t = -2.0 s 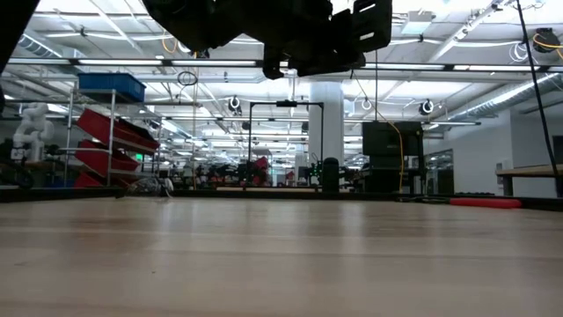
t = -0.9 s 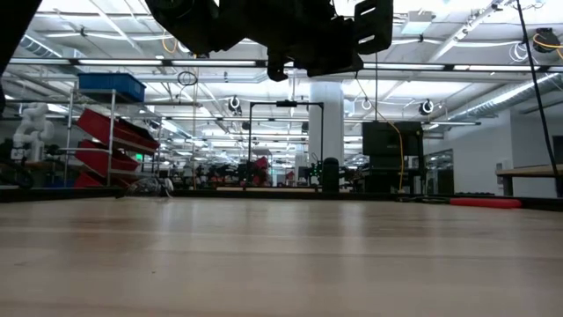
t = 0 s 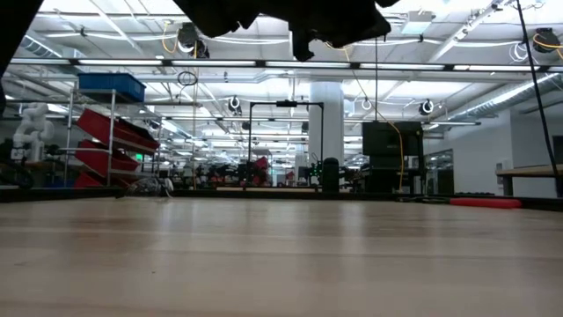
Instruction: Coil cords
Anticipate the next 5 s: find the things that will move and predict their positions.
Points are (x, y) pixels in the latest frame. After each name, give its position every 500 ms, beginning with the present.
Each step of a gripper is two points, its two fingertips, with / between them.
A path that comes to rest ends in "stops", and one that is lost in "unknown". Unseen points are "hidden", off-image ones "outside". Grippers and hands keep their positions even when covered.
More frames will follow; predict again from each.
black spool of cord: (347, 21) (340, 4) (339, 3) (338, 3) (338, 3) hidden hidden hidden hidden hidden hidden
robot's left gripper: (385, 28)/(385, 28) outside outside outside outside outside outside outside outside outside outside

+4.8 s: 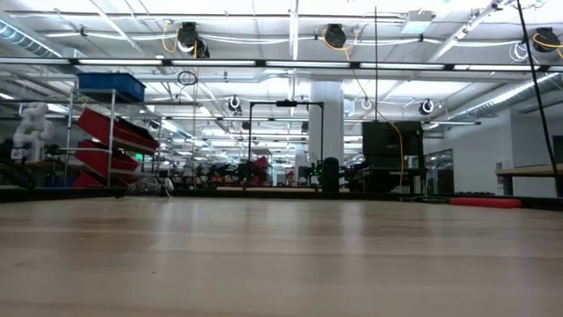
black spool of cord: hidden hidden hidden hidden (362, 1) (339, 34) (332, 80) (327, 130) (316, 171) (310, 186) (312, 196)
robot's left gripper: outside outside outside outside outside outside (302, 75)/(302, 76) (319, 112)/(319, 112) (299, 164)/(299, 164) (294, 191)/(294, 193) (296, 173)/(293, 195)

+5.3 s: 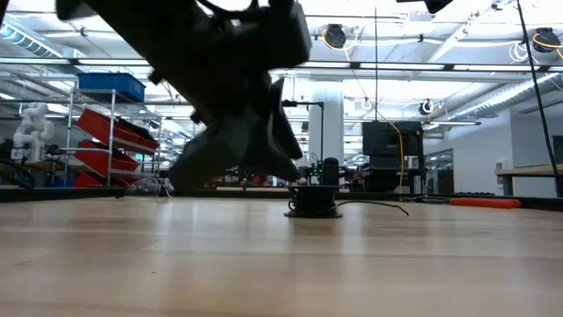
robot's left gripper: (297, 151)/(293, 172) (275, 44)/(280, 51) outside outside (150, 47)/(150, 46) (155, 75)/(155, 75) (143, 32)/(143, 32) (128, 39)/(128, 39) (122, 52)/(122, 52) (132, 48)/(132, 48) (140, 57)/(139, 56)
robot's right gripper: outside outside/(397, 1) outside outside (464, 46)/(464, 46) (450, 98)/(450, 98) (456, 98)/(456, 98) (469, 82)/(469, 82) (471, 66)/(471, 66) (464, 59)/(464, 59) (454, 59)/(454, 59)

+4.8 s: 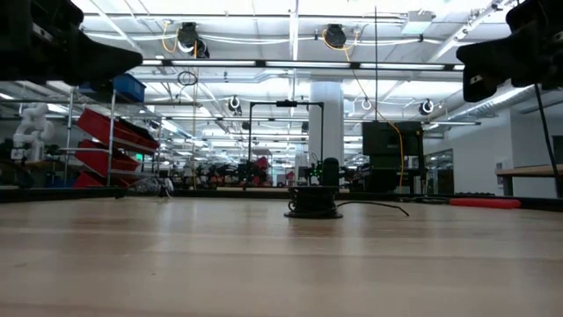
robot's left gripper: (140, 57)/(139, 57) (140, 58)/(140, 58) (139, 69)/(139, 69) (138, 78)/(137, 78) (139, 82)/(138, 82) (142, 83)/(142, 83) (142, 83)/(142, 82) (143, 73)/(142, 73) (139, 83)/(139, 83) (139, 70)/(139, 70) (132, 69)/(132, 68)
robot's right gripper: (457, 53)/(457, 53) (454, 73)/(454, 73) (454, 74)/(454, 74) (452, 76)/(452, 76) (449, 78)/(449, 78) (449, 79)/(449, 79) (444, 82)/(444, 82) stops

